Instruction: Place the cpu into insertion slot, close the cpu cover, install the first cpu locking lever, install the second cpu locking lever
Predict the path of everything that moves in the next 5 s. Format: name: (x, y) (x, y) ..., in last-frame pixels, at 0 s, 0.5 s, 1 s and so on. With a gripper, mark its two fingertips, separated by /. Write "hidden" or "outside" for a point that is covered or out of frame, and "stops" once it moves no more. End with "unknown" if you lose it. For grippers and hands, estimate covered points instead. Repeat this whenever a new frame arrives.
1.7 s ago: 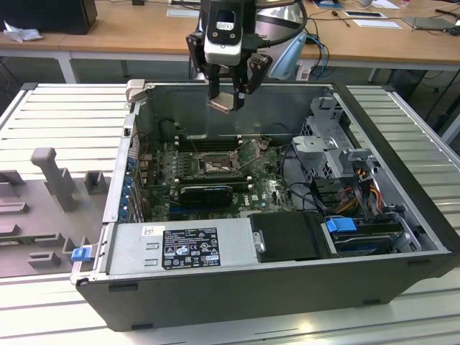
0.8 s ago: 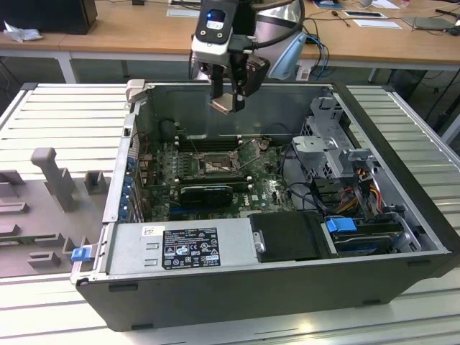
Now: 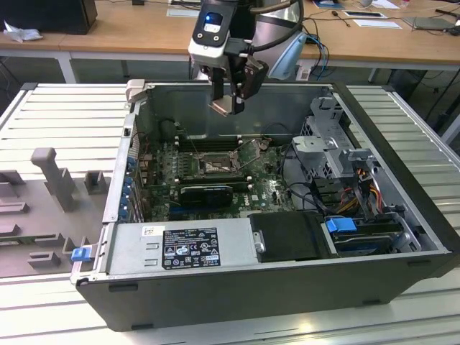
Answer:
silver CPU chip: (226, 105) (226, 105) (227, 106) (227, 106) (228, 107) (228, 107) (229, 109) (229, 111) (229, 113) (230, 115) (230, 117)
gripper: (236, 123)/(219, 110) (236, 123)/(219, 111) (236, 124)/(220, 111) (236, 124)/(220, 111) (236, 125)/(221, 111) (236, 125)/(222, 111) (235, 126)/(224, 112) (234, 128)/(226, 112) (234, 129)/(227, 113) (233, 131)/(227, 115) (233, 136)/(227, 120)

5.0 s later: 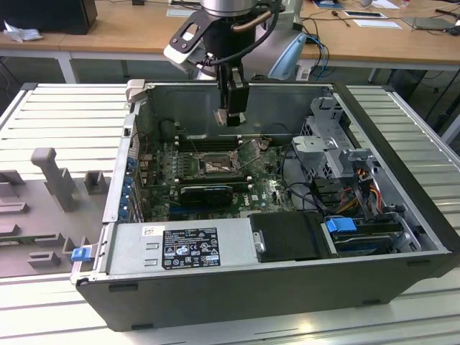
silver CPU chip: (230, 117) (230, 121) (229, 124) (229, 125) (229, 127) (229, 129) (229, 132) (228, 135) (228, 138) (227, 141) (226, 144)
gripper: (233, 136)/(227, 120) (233, 140)/(227, 124) (231, 143)/(229, 127) (231, 144)/(229, 128) (230, 145)/(229, 129) (230, 146)/(229, 130) (230, 149)/(229, 133) (230, 154)/(227, 137) (230, 155)/(226, 139) (229, 158)/(225, 142) (228, 163)/(224, 147)

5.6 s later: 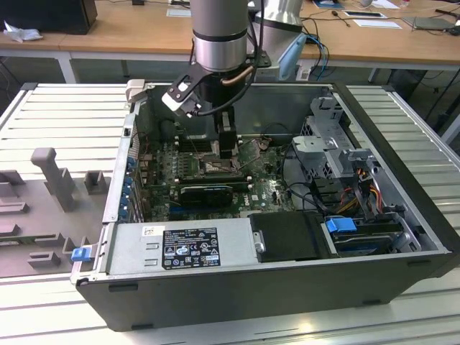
silver CPU chip: (225, 148) (225, 150) (224, 152) (224, 154) (223, 156) (222, 157) (221, 157) (219, 159) (218, 160) stops
gripper: (227, 167)/(224, 151) (227, 171)/(224, 155) (227, 172)/(224, 156) (226, 175)/(223, 159) (225, 174)/(223, 158) (224, 175)/(222, 159) (222, 175)/(220, 160) (221, 176)/(218, 161) (219, 177)/(217, 162) stops

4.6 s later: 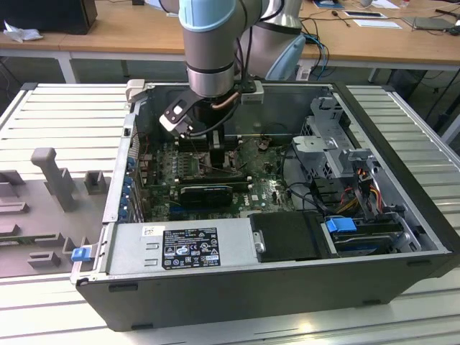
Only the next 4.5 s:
gripper: (219, 178)/(217, 163) (219, 180)/(217, 165) (219, 181)/(217, 166) (219, 182)/(217, 164) (219, 181)/(217, 163) (220, 181)/(217, 164) (220, 179)/(217, 161) (220, 175)/(218, 161) (219, 169)/(219, 167) (219, 167)/(219, 167)

